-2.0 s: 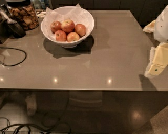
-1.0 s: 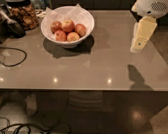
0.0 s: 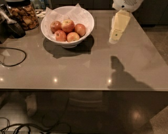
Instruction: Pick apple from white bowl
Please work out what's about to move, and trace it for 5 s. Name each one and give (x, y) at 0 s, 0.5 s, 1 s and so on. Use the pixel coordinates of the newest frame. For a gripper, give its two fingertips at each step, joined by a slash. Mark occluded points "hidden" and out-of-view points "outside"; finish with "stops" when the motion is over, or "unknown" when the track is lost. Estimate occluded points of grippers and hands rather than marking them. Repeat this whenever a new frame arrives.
yellow-fingered gripper: (113, 42)/(114, 5) (105, 38)/(107, 2) (97, 33)/(101, 0) (90, 28)/(94, 0) (86, 25)/(90, 0) (82, 23)/(87, 0) (79, 21)/(83, 0) (77, 22)/(81, 0) (75, 22)/(79, 0) (73, 24)/(77, 0) (72, 26)/(76, 1)

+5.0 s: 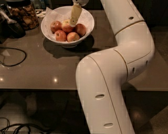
yellow-fingered gripper: (72, 26)/(76, 1) (71, 28)/(75, 3) (70, 29)/(73, 4) (68, 30)/(72, 5) (68, 31)/(71, 6) (69, 32)/(72, 7) (69, 32)/(72, 8) (70, 33)/(72, 9) (70, 34)/(72, 10) (69, 35)/(71, 11) (69, 36)/(71, 12)

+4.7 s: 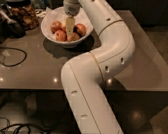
red-yellow apple: (68, 26) (68, 26) (68, 26) (68, 26) (68, 26) (68, 26) (68, 26) (68, 26) (68, 26) (68, 26) (65, 22)
yellow-fingered gripper: (69, 35)/(71, 11) (69, 36)/(71, 12) (69, 37)/(71, 13) (69, 36)/(70, 15) (69, 35)/(70, 18) (69, 35)/(70, 19) (69, 35)/(70, 20) (69, 35)/(70, 20) (69, 35)/(70, 20) (69, 33)/(69, 21) (66, 27)/(67, 18)

